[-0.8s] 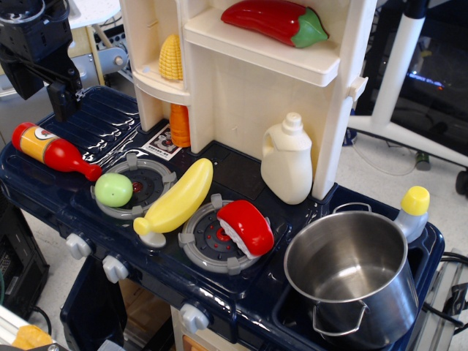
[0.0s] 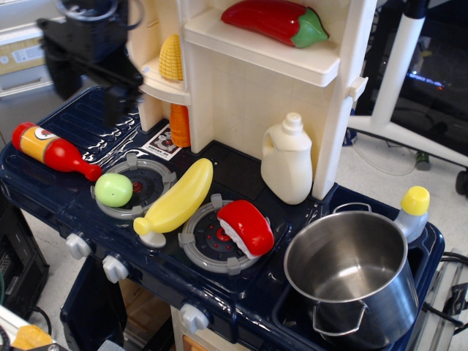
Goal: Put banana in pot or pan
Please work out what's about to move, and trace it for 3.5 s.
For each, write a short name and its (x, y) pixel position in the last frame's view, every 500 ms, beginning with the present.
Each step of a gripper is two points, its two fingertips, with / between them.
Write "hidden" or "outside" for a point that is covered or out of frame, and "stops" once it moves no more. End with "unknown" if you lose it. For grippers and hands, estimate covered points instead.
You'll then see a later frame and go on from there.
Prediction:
yellow toy banana: (178, 199) (178, 199) (178, 199) (178, 197) (176, 185) (174, 173) (234, 175) (294, 178)
black robot gripper: (65, 99)/(110, 126) (136, 129)/(186, 158) (151, 184)/(208, 205) (146, 195)/(195, 218) (146, 189)/(196, 204) (146, 182)/(197, 191) (205, 185)/(254, 184) (264, 190)/(311, 181)

